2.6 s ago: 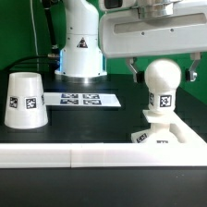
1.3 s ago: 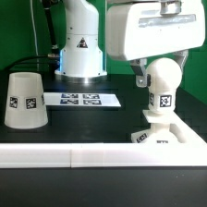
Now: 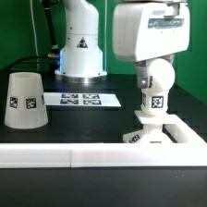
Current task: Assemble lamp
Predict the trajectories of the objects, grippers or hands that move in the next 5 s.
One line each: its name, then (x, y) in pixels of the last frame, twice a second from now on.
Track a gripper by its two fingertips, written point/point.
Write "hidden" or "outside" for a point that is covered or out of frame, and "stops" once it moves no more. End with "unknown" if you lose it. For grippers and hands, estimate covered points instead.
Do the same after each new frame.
white lamp bulb: (156, 85) (158, 85) (159, 84) (159, 84) (165, 86) (163, 86) (165, 86) stops
white lamp base: (152, 135) (155, 133) (158, 132) (159, 132) (162, 134) stops
gripper: (146, 87)/(164, 81) (141, 85)/(172, 83) (141, 83)/(177, 83) (141, 82)/(178, 84) (153, 82)/(181, 87) (157, 82)/(173, 89) (163, 81)/(171, 90) (162, 80)/(175, 90) (153, 82)/(184, 88) (148, 82)/(190, 83) (147, 84)/(189, 81)

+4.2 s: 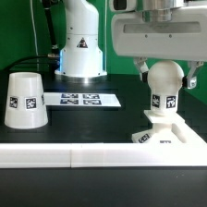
gripper: (150, 83)/(186, 87) (149, 83)/(192, 82) (146, 85)/(186, 81) (153, 87)/(184, 80) (160, 88)/(175, 80) (163, 88)/(169, 81) (161, 88)/(169, 81) (153, 87)/(177, 83) (149, 86)/(182, 84) (148, 85)/(184, 85) (152, 84)/(183, 88)

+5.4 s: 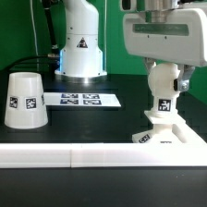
gripper: (156, 84)/(179, 90) (163, 83)/(177, 90) (172, 83)/(169, 92) (170, 82)/(172, 93) (160, 83)/(182, 91) (148, 82)/(188, 84) (144, 84)/(188, 83) (150, 87)/(188, 82) (157, 89)/(181, 82) (161, 90)/(174, 82) (160, 89)/(173, 83)

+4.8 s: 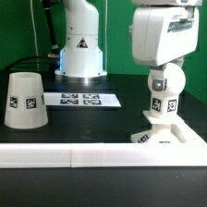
white lamp bulb: (166, 89) (166, 89) (166, 89) (166, 89) (166, 89) (167, 89) (169, 88) (170, 87) (165, 88) (162, 88) (162, 88)
white lamp base: (161, 134) (162, 134) (162, 134) (162, 134) (162, 134) (162, 134) (161, 133) (161, 132) (158, 133) stops
gripper: (161, 89)/(173, 82) (155, 88)/(178, 83) (150, 86)/(183, 85) (148, 85)/(184, 86) (151, 83)/(184, 88) (154, 82)/(181, 89) (164, 81)/(177, 89) (168, 80)/(179, 89) (164, 79)/(185, 89) (161, 76)/(190, 85) (149, 73)/(186, 81)

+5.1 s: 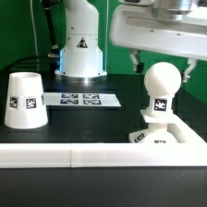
white lampshade: (26, 102) (26, 102) (26, 102) (26, 102) (26, 102) (26, 102) (26, 102) (26, 102) (27, 102) (26, 100) (41, 93)
gripper: (143, 73)/(180, 80) (129, 75)/(167, 82) (89, 77)/(127, 80) (69, 77)/(107, 80) (21, 72)/(60, 74) (15, 70)/(53, 72) (19, 72)/(56, 74) (25, 81)/(60, 83) (32, 85)/(54, 86) (41, 85)/(44, 85) (55, 83)/(57, 83)

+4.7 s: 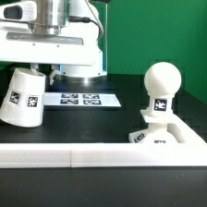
white lamp base: (157, 133) (157, 133) (157, 133) (157, 133) (157, 133) (157, 133) (157, 133) (157, 133) (155, 134) (153, 134) (151, 134)
white lampshade: (25, 99) (52, 89) (67, 62) (90, 38) (101, 27) (121, 15) (139, 17) (155, 23) (162, 51) (159, 66) (156, 82)
gripper: (42, 85)/(44, 85) (72, 73)/(74, 73) (86, 48)/(89, 48) (98, 35)/(100, 35) (124, 11)/(126, 11) outside outside (176, 6)/(179, 5) (184, 31)/(187, 31) (181, 50)/(184, 50) (179, 60)/(181, 60)

